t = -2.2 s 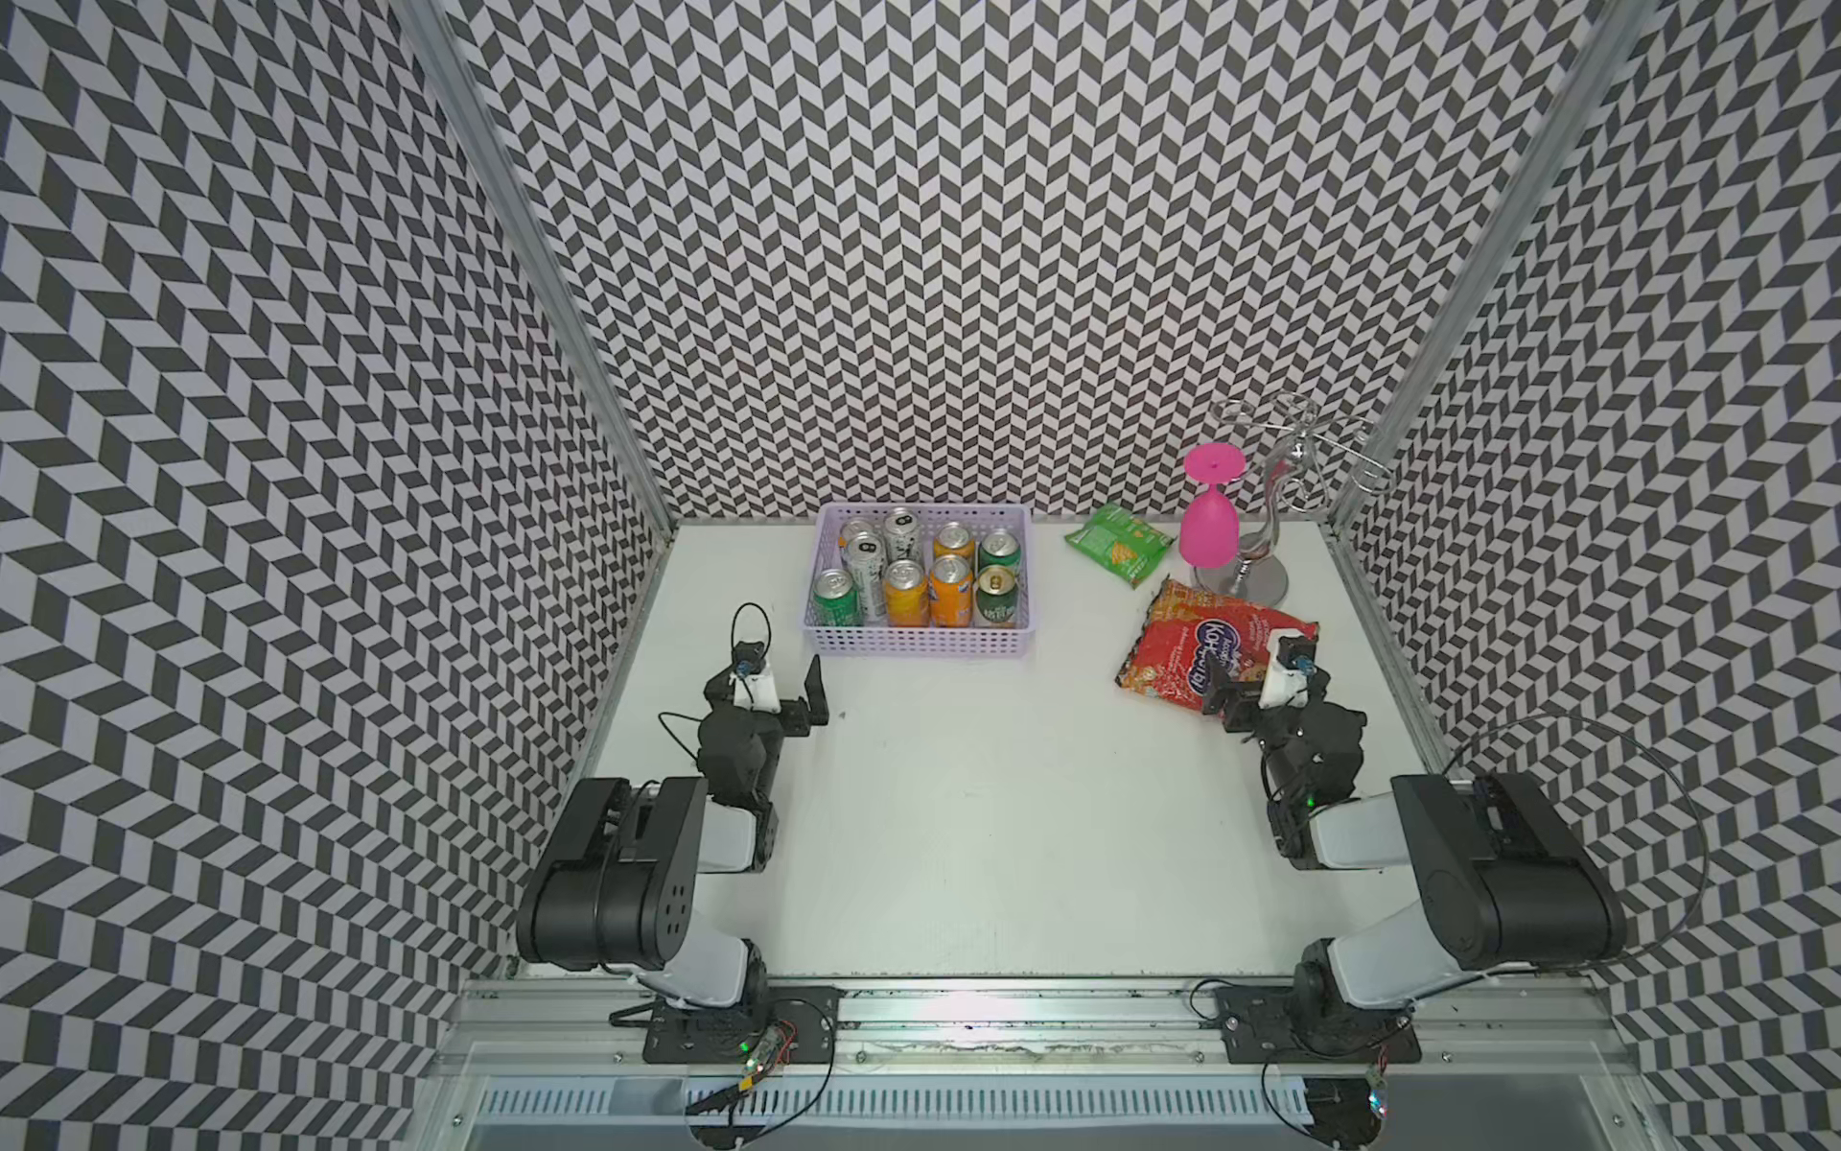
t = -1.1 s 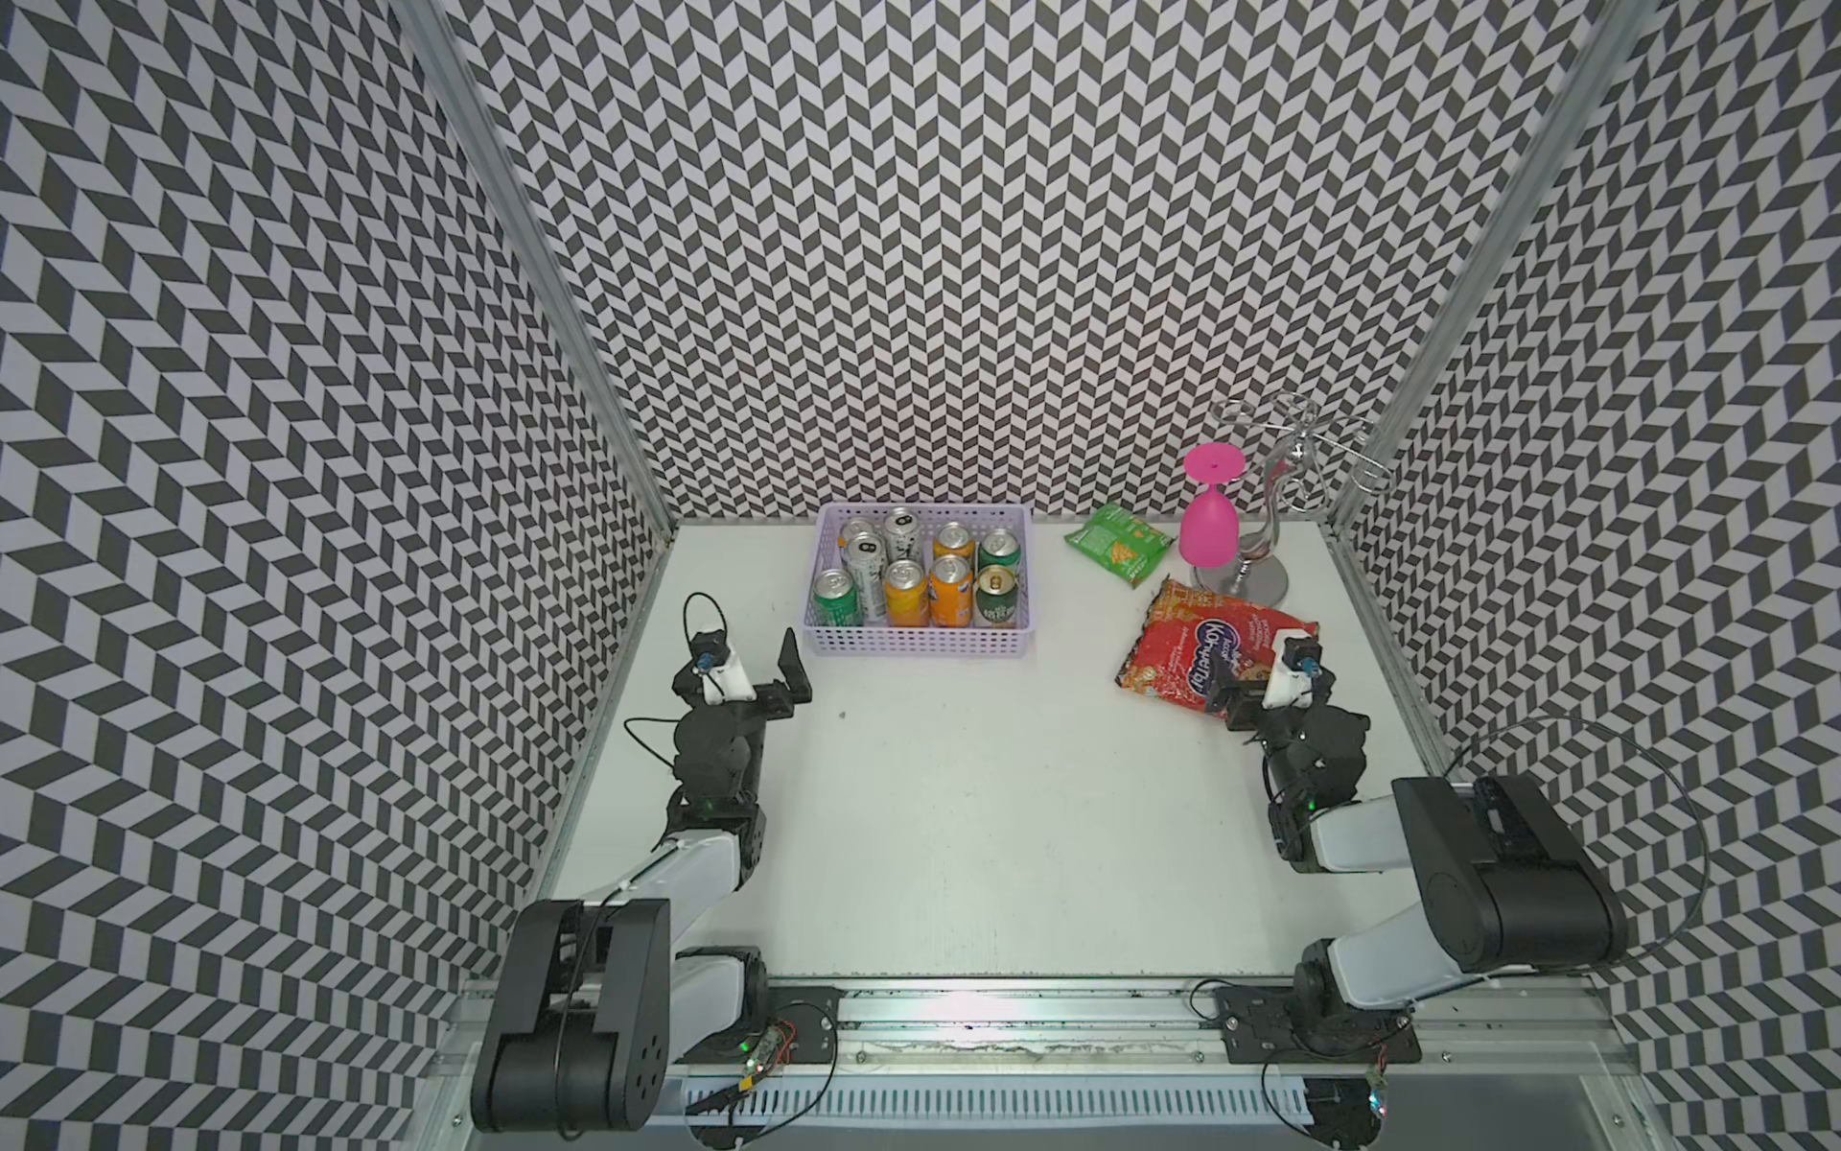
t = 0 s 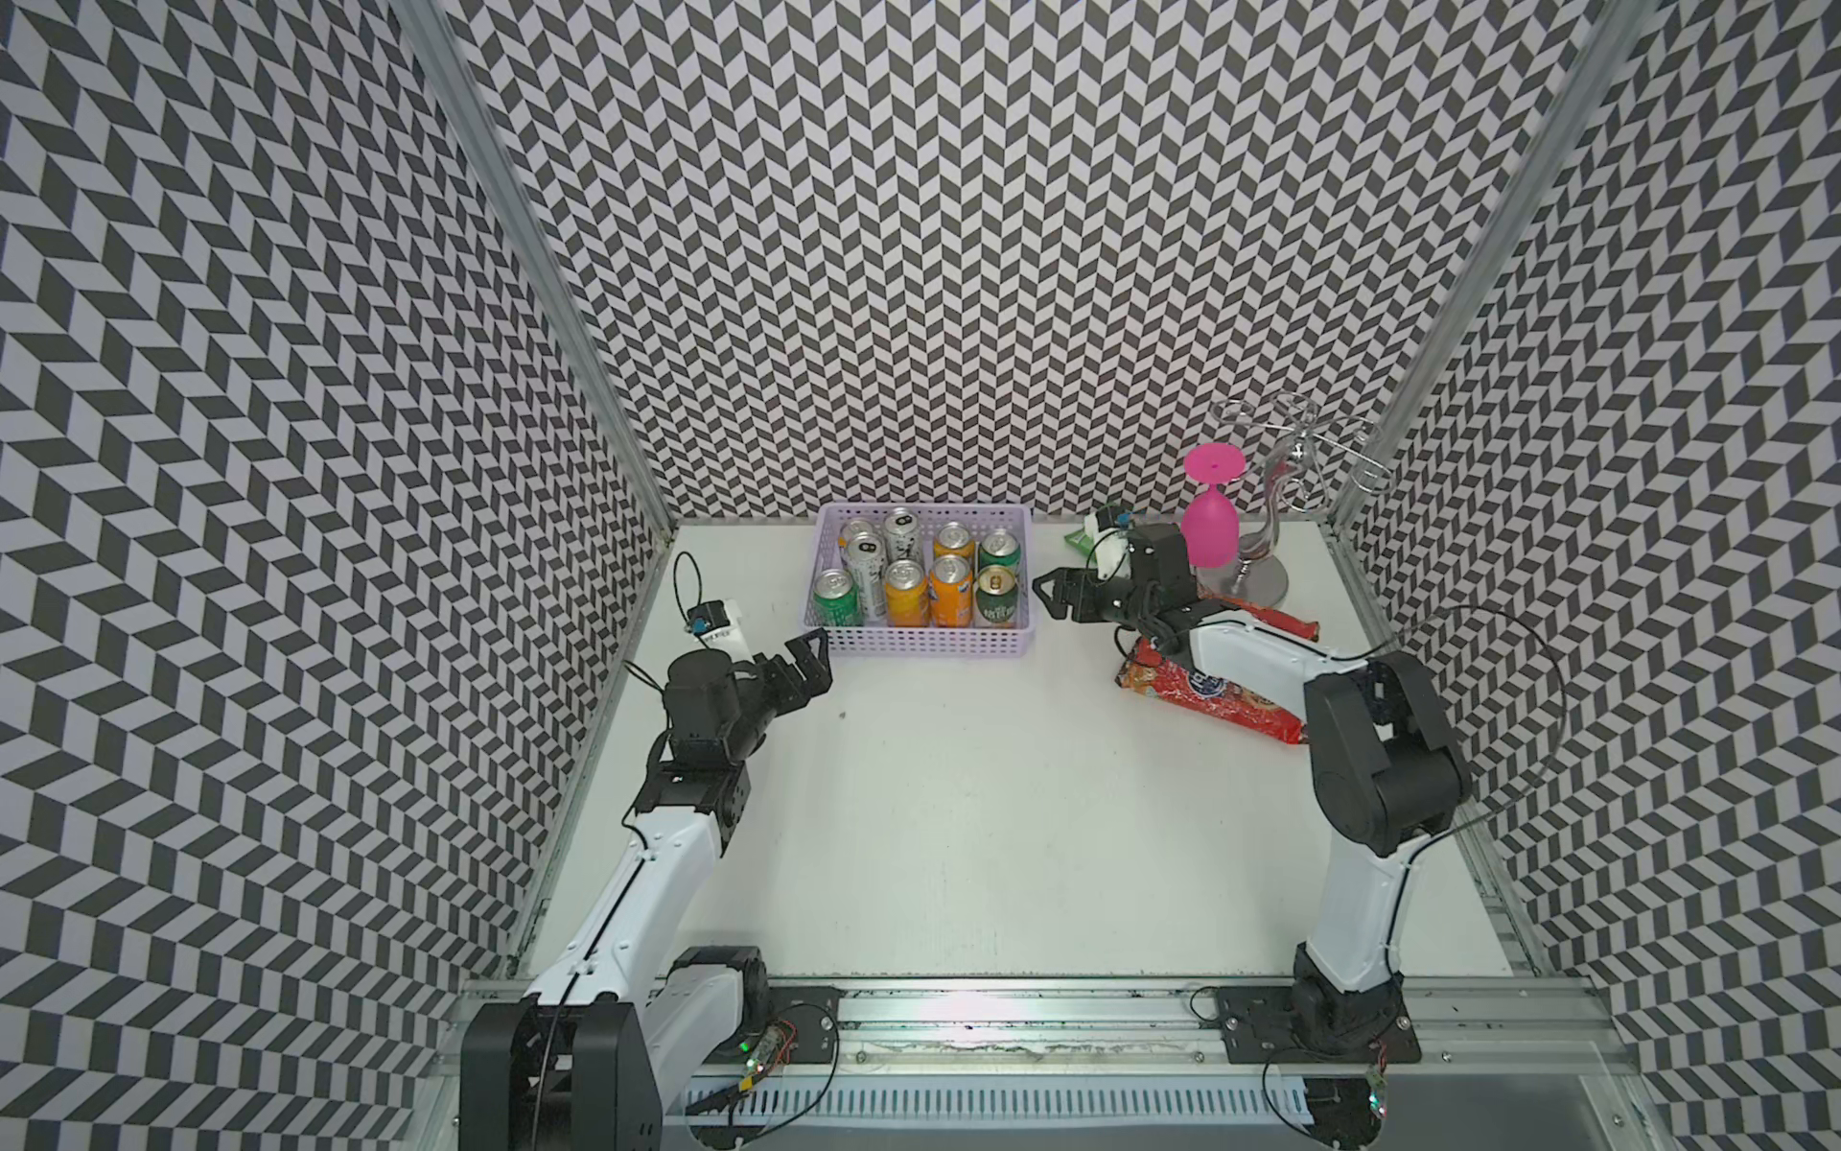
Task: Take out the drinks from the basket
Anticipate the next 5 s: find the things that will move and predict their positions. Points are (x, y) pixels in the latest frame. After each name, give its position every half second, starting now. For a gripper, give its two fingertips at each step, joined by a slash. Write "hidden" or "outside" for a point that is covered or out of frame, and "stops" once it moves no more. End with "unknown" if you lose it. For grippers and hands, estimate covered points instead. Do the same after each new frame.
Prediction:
purple plastic basket: (920, 581) (920, 581) (920, 581) (920, 581) (920, 581) (920, 581) (920, 581) (920, 581) (924, 583) (939, 591) (955, 600)
green soda can: (837, 596) (837, 596) (837, 596) (837, 596) (837, 596) (837, 596) (837, 596) (837, 596) (840, 598) (854, 610) (869, 622)
tall silver can: (869, 573) (869, 573) (869, 573) (869, 573) (869, 573) (869, 573) (869, 573) (869, 573) (872, 575) (886, 586) (900, 596)
green and gold can: (995, 596) (995, 596) (995, 596) (995, 596) (995, 596) (995, 596) (995, 596) (995, 596) (999, 597) (1015, 606) (1032, 614)
orange soda can: (906, 593) (906, 593) (906, 593) (906, 593) (906, 593) (906, 593) (906, 593) (906, 593) (909, 595) (923, 606) (938, 616)
orange soda can: (952, 590) (952, 590) (952, 590) (952, 590) (952, 590) (952, 590) (952, 590) (952, 590) (955, 592) (969, 601) (984, 611)
robot's right gripper: (1035, 583)/(1077, 583) (1018, 584)/(1044, 588) (1014, 586)/(1038, 590) (1017, 593)/(1042, 597) (1021, 594)/(1046, 598) (1022, 585)/(1047, 589) (1023, 578)/(1048, 582) (1030, 565)/(1054, 566) (1022, 581)/(1042, 582) (1023, 575)/(1031, 576) (1052, 593)/(1061, 595)

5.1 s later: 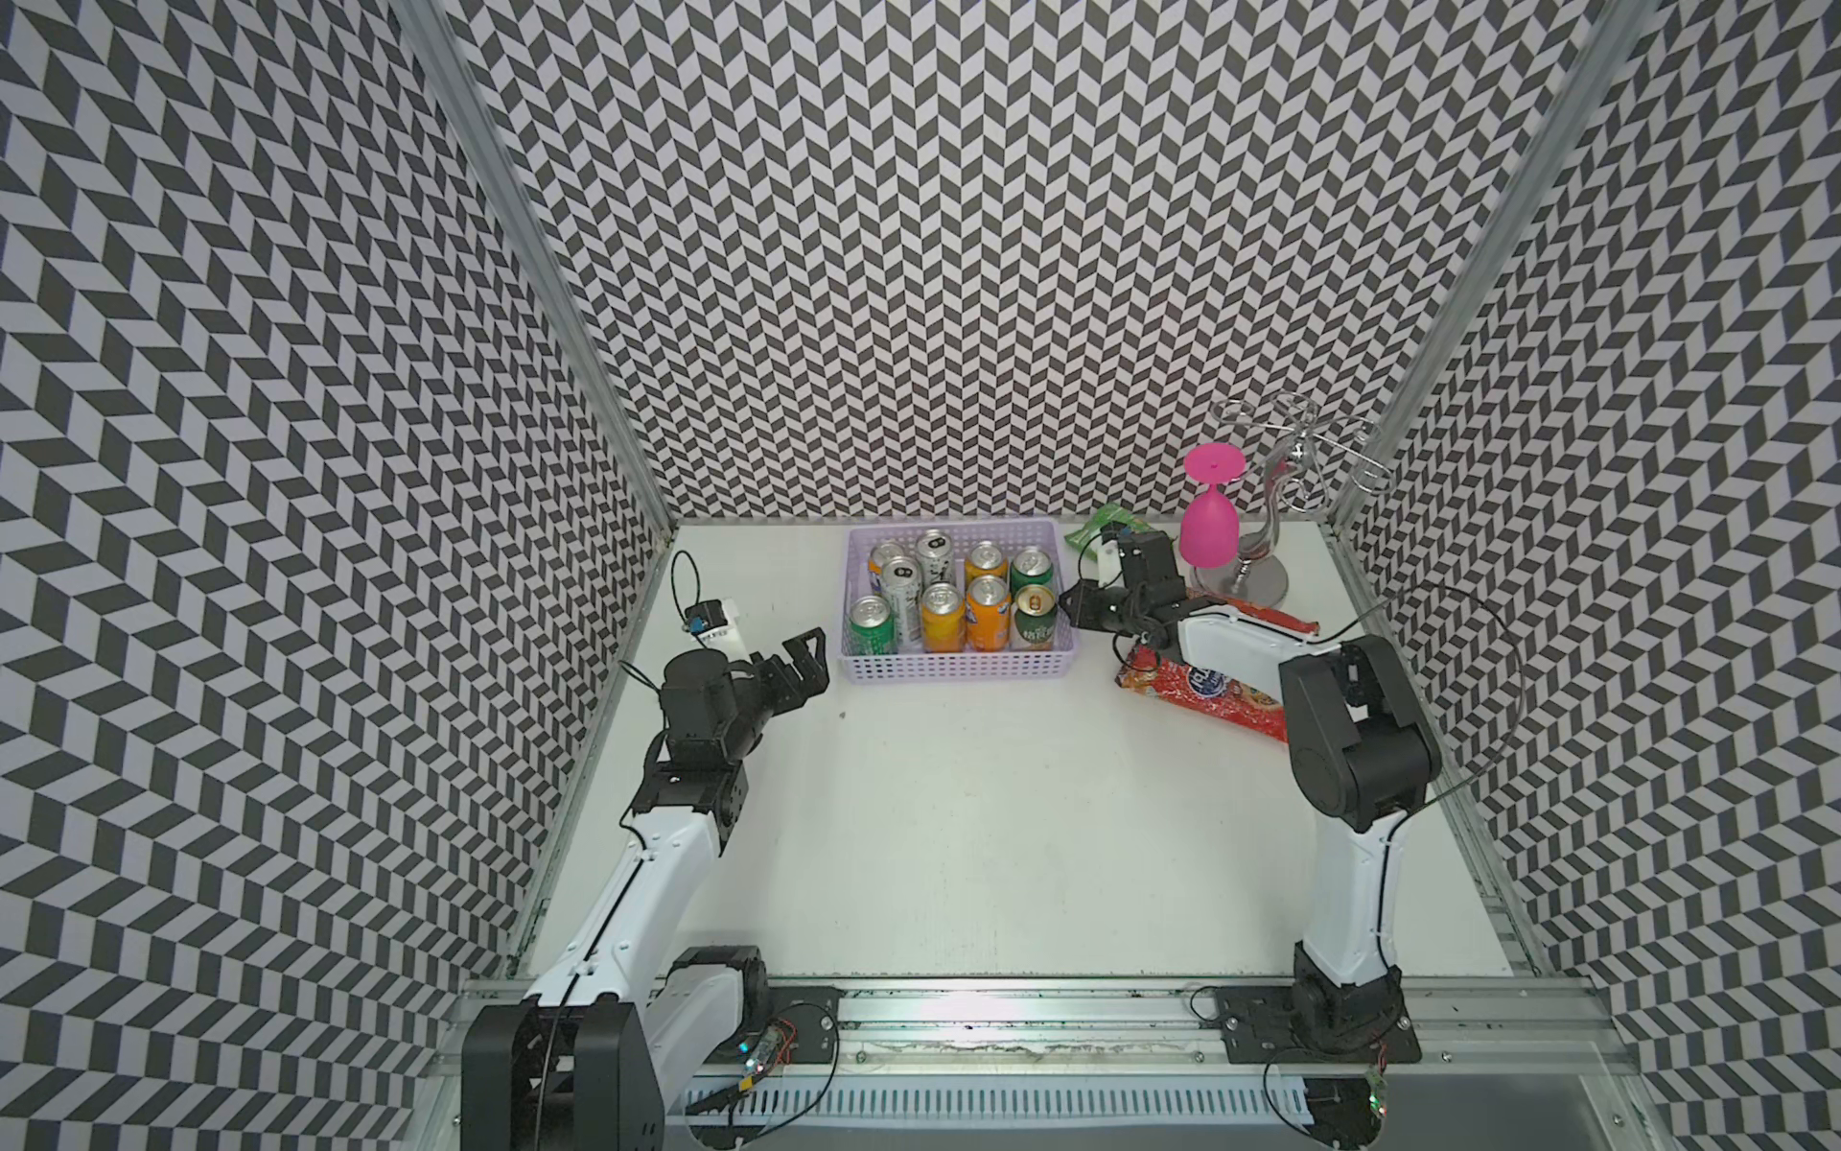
purple plastic basket: (958, 601) (1010, 627) stops
green soda can: (872, 624) (923, 659) (932, 665) (932, 665) (932, 665) (932, 665) (930, 661) (914, 648) (877, 686) (871, 726) (872, 736)
tall silver can: (903, 599) (952, 627) stops
tall silver can: (935, 567) (984, 593) stops
green and gold can: (1036, 616) (1090, 639) stops
orange soda can: (889, 575) (932, 601) stops
orange soda can: (941, 619) (992, 647) stops
orange soda can: (987, 613) (1041, 639) stops
orange soda can: (984, 575) (1036, 599) stops
green soda can: (1033, 578) (1085, 601) stops
robot's left gripper: (764, 656)/(822, 634) (788, 645)/(845, 629) (838, 635)/(898, 631) (875, 640)/(937, 650) (897, 652)/(957, 670) (913, 656)/(960, 671) (912, 658)/(954, 672) (895, 631)/(942, 644) (841, 672)/(893, 680) (841, 724)/(890, 727) (845, 727)/(893, 731)
robot's right gripper: (1065, 598)/(1073, 600) (1116, 623)/(1124, 623) (1124, 635)/(1143, 636) (1156, 611)/(1211, 612) (1204, 633)/(1275, 641) (1208, 628)/(1279, 637) stops

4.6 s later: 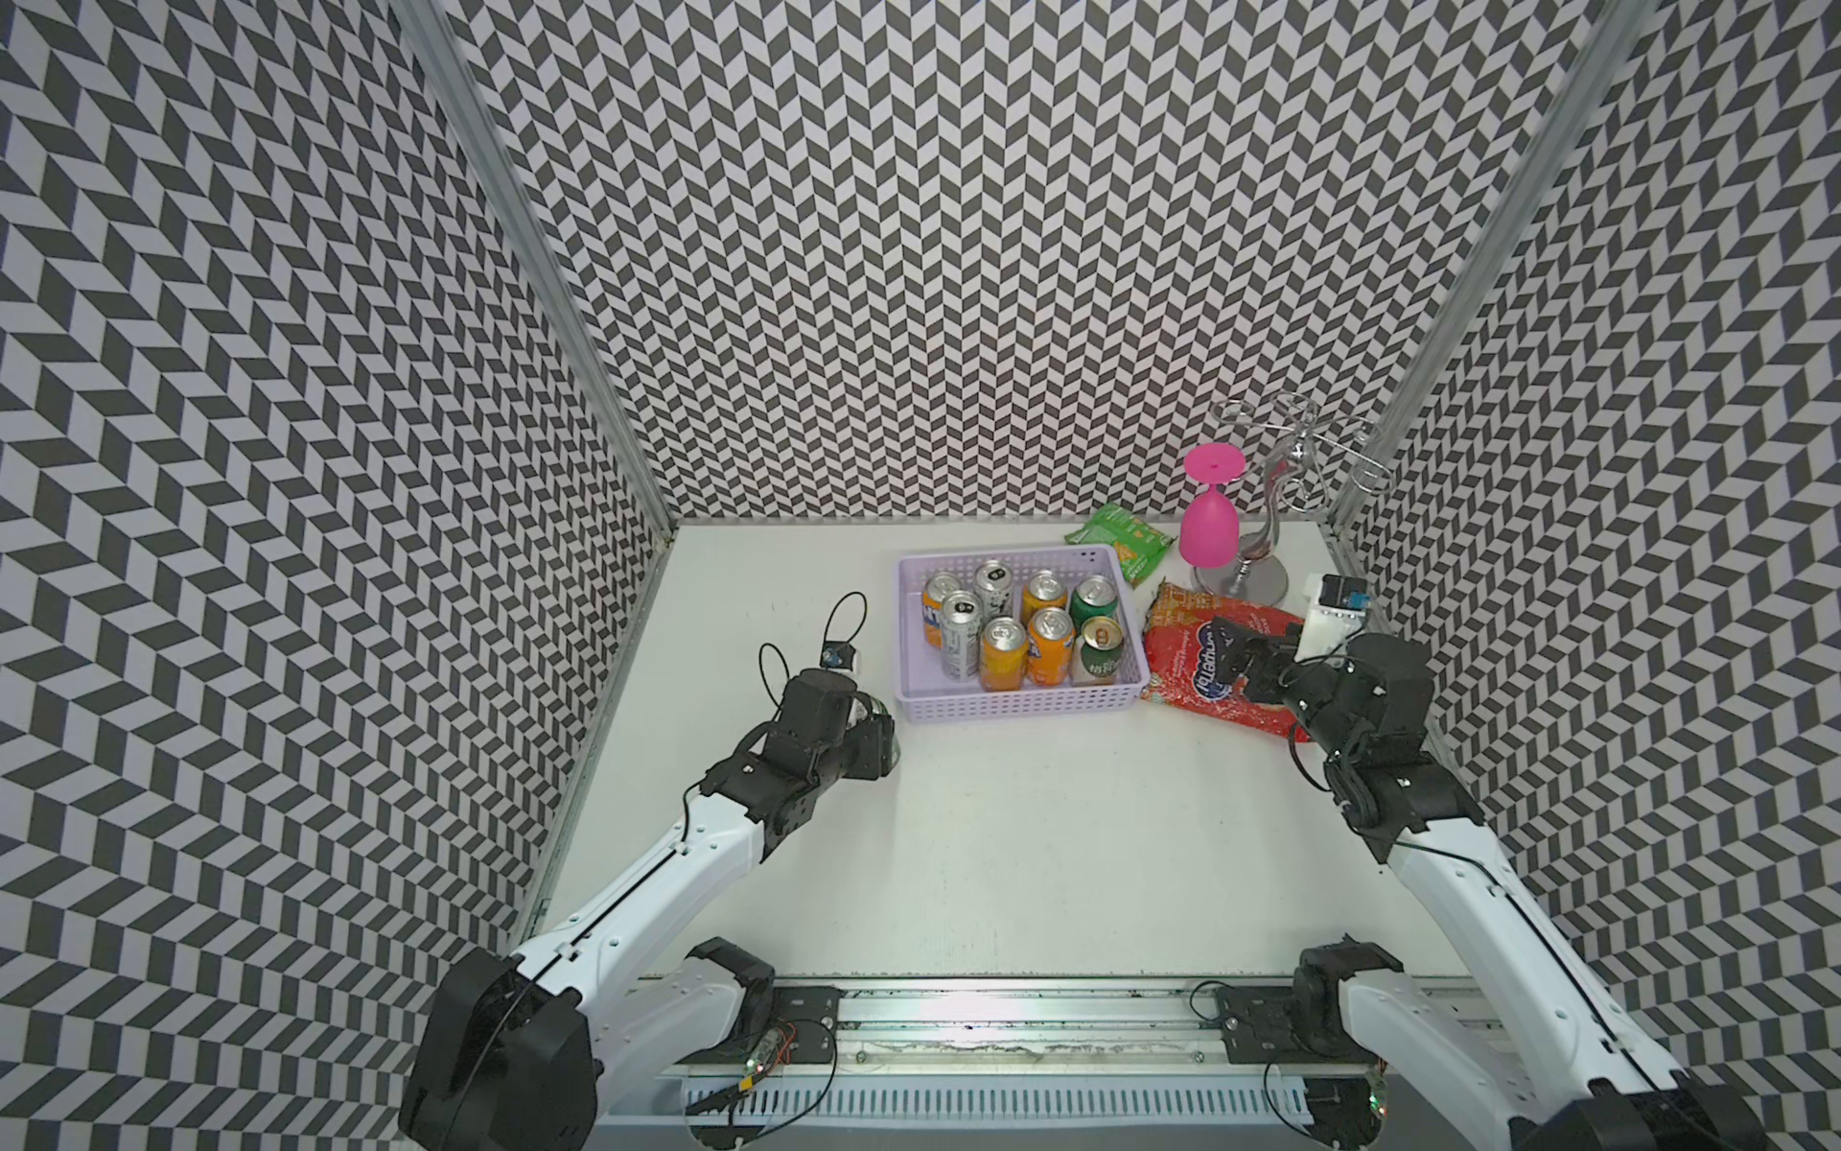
tall silver can: (961, 633) (961, 633) (961, 633) (961, 633) (961, 633) (961, 633) (961, 633) (961, 633) (947, 622) (939, 655) (930, 696)
robot's left gripper: (842, 723)/(891, 726) (846, 728)/(895, 732) (847, 717)/(903, 722) (867, 633)/(938, 643) (908, 612)/(974, 628) (937, 607)/(996, 625) (949, 611)/(989, 623) (948, 613)/(985, 624) (932, 604)/(972, 616) (928, 628)/(971, 644) (912, 684)/(955, 700)

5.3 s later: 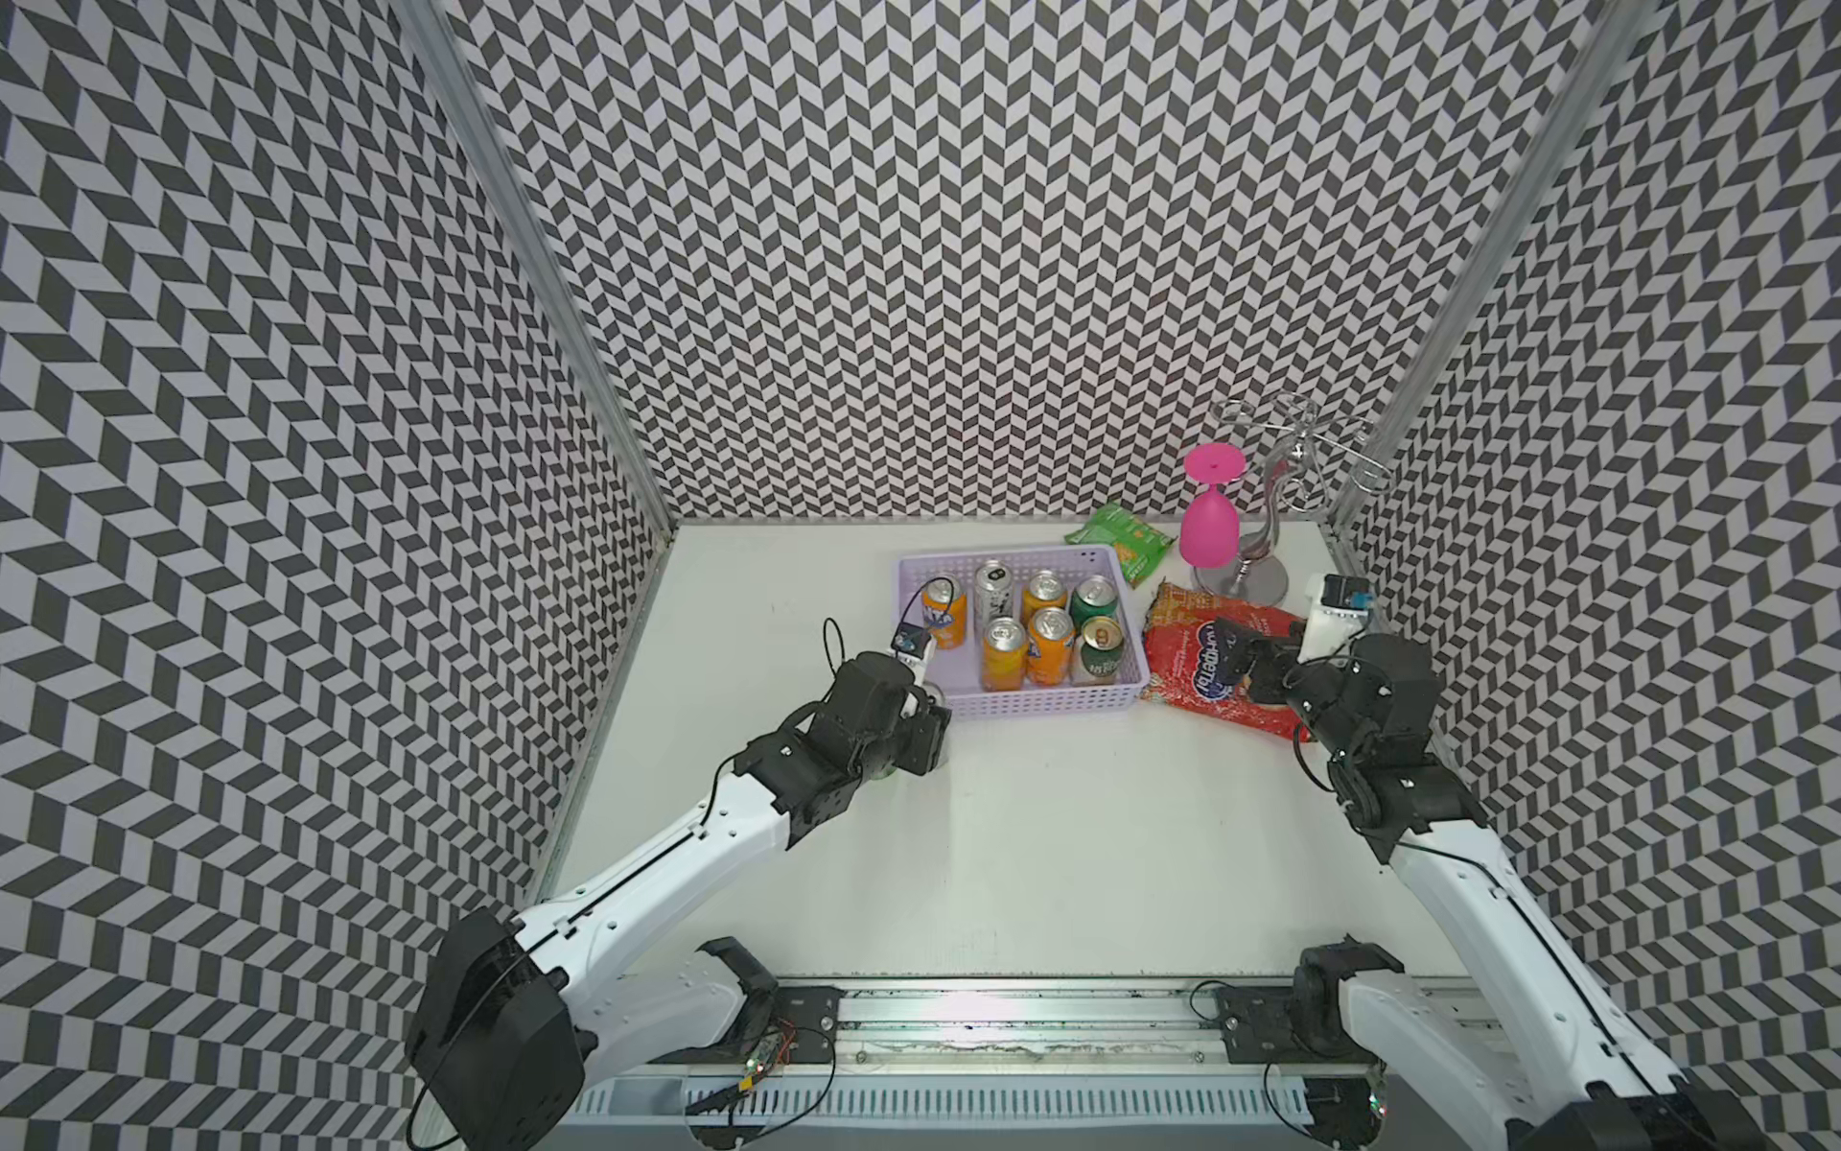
robot's left gripper: (906, 700)/(948, 715) (915, 697)/(956, 712) (914, 700)/(956, 715) (907, 681)/(969, 703) (924, 612)/(996, 640) (959, 564)/(1024, 592) (966, 569)/(1024, 596) (985, 570)/(1027, 590) (987, 575)/(1020, 590) (980, 577)/(1014, 592) (976, 549)/(1014, 567)

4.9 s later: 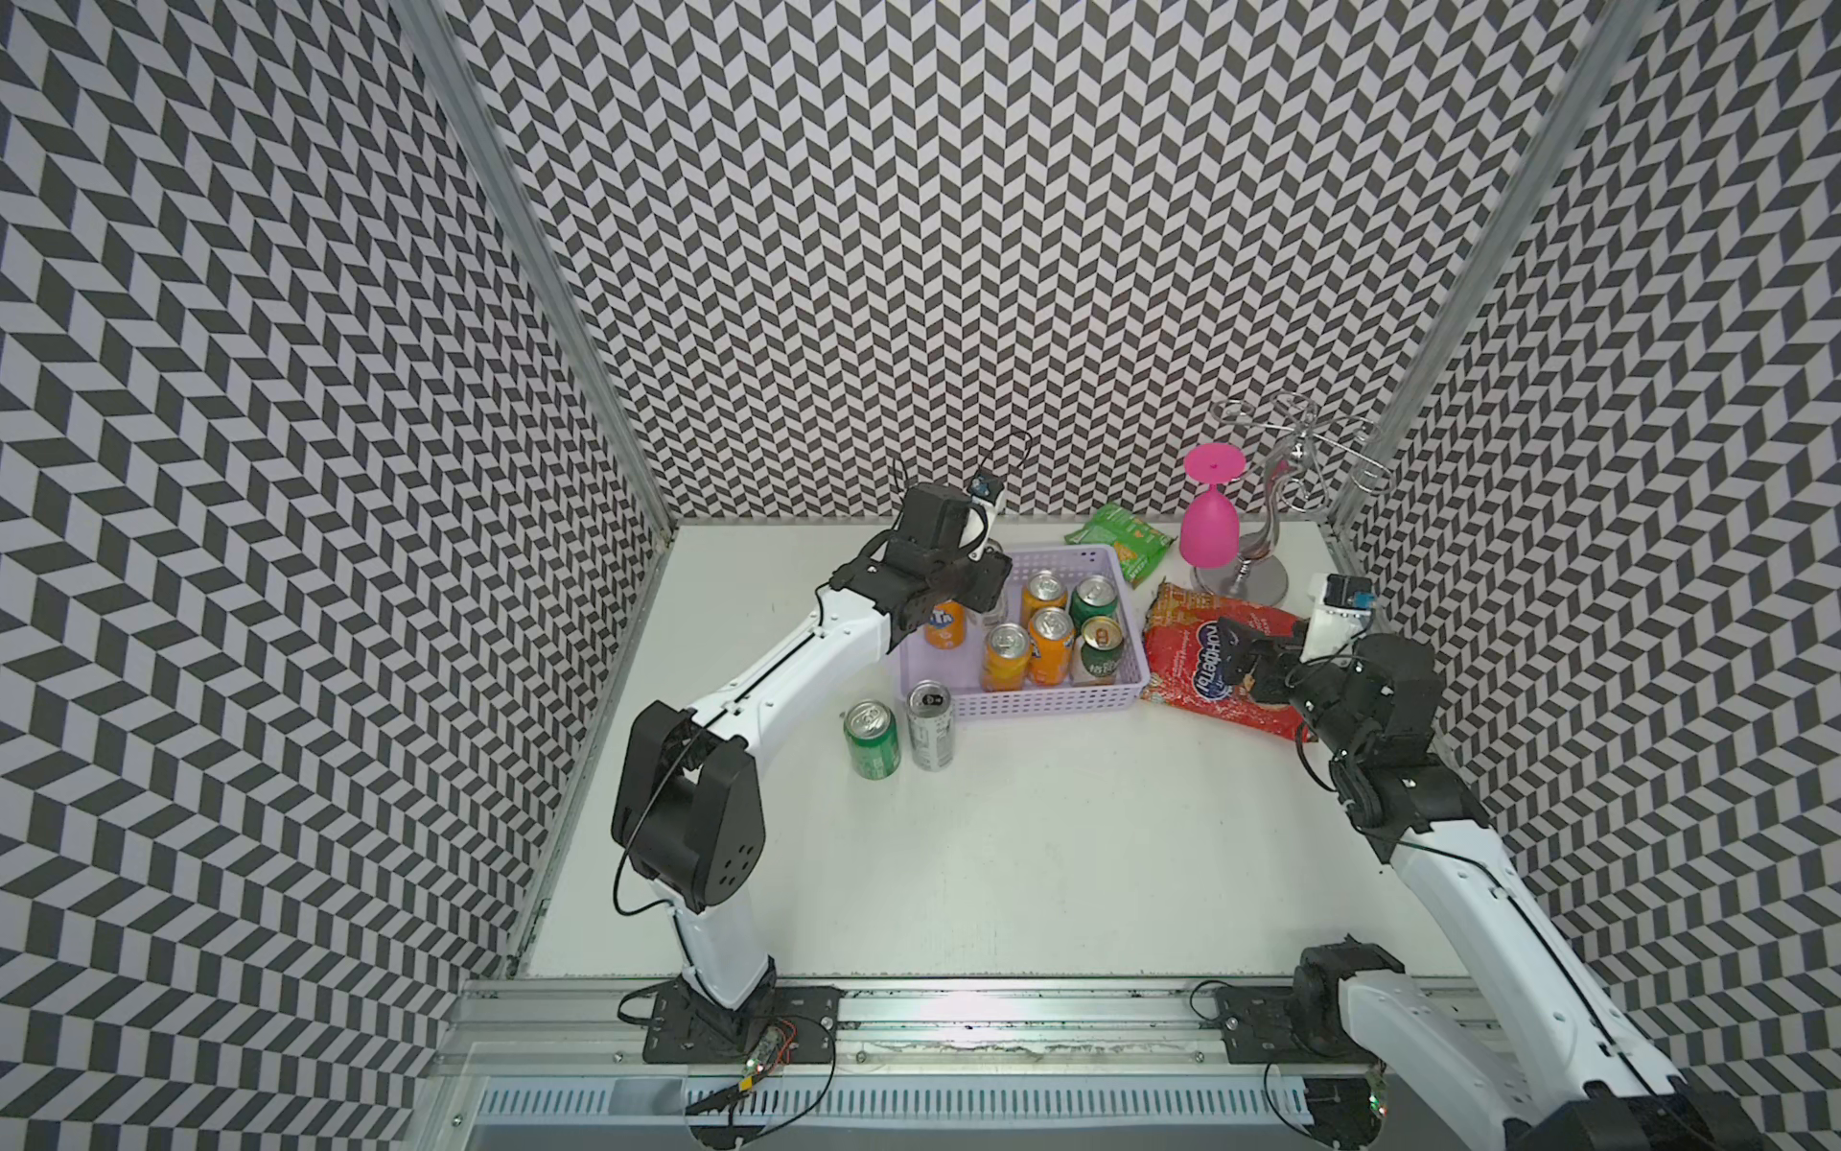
tall silver can: (984, 581) (993, 621) (997, 671) (992, 702) (994, 718) stops
robot's left gripper: (974, 551)/(1012, 568) (993, 576)/(1033, 600) (993, 634)/(1032, 661) (982, 667)/(1020, 692) (985, 679)/(1022, 703) (985, 682)/(1021, 706) (985, 681)/(1022, 705) (984, 677)/(1026, 705) (980, 654)/(1033, 688) (914, 610)/(986, 641) (849, 646)/(923, 659)
robot's right gripper: (1220, 621)/(1291, 626) (1219, 621)/(1291, 626) (1218, 622)/(1290, 625) (1218, 622)/(1289, 626) (1217, 622)/(1288, 626) (1217, 622)/(1288, 626) (1217, 622)/(1288, 626) (1217, 622)/(1288, 626) (1207, 628)/(1276, 627) (1156, 638)/(1219, 628) (1091, 643)/(1152, 622)

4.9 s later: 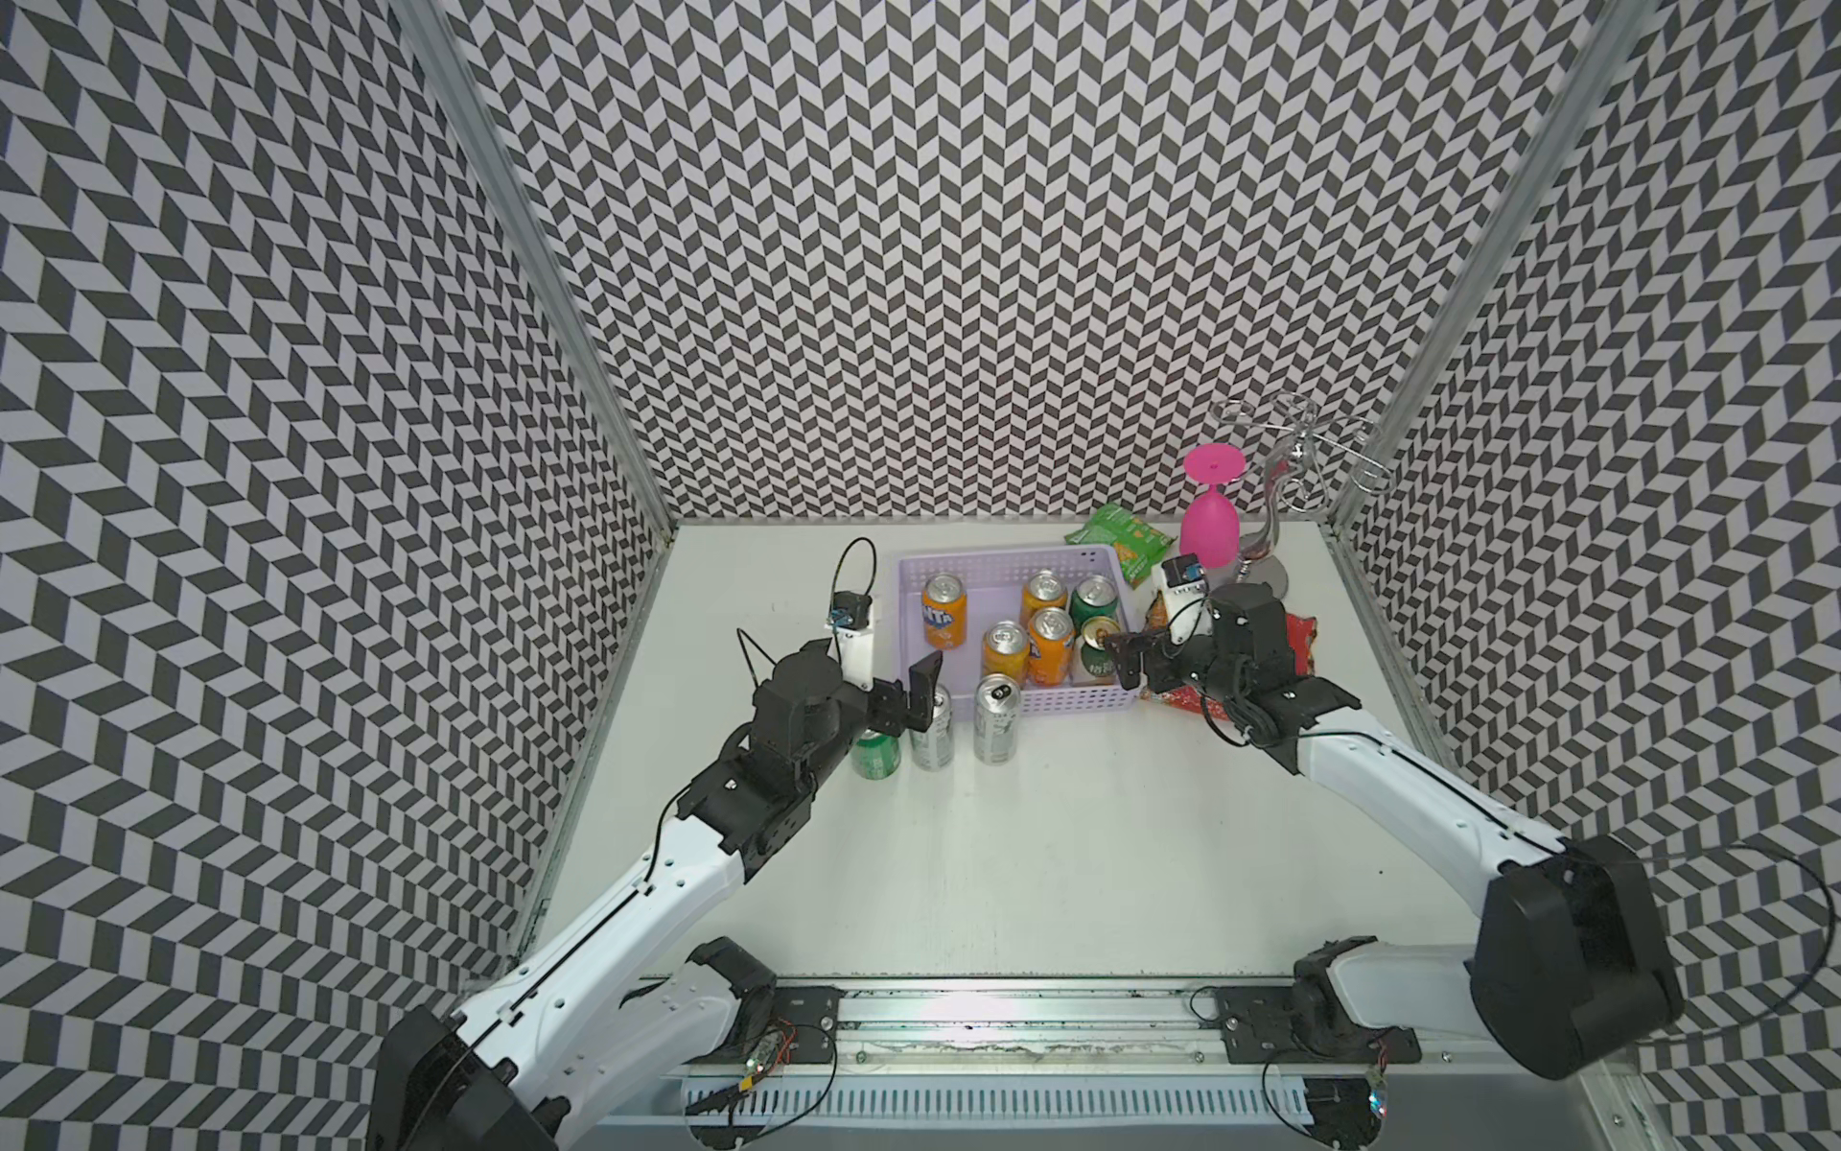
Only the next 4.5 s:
green and gold can: (1099, 647) (1099, 647) (1100, 647) (1104, 645) (1103, 658) (1085, 695) (1071, 726) (1065, 739) stops
robot's left gripper: (865, 637)/(939, 655) (830, 643)/(907, 653) stops
robot's right gripper: (1103, 640)/(1166, 621) (1071, 654)/(1130, 632) (1074, 658)/(1116, 640) (1084, 655)/(1125, 638) (1094, 639)/(1138, 620) (1070, 704)/(1112, 678) (1056, 732)/(1097, 707) (1048, 747)/(1088, 722) (1043, 740)/(1083, 716) (1038, 732)/(1089, 700)

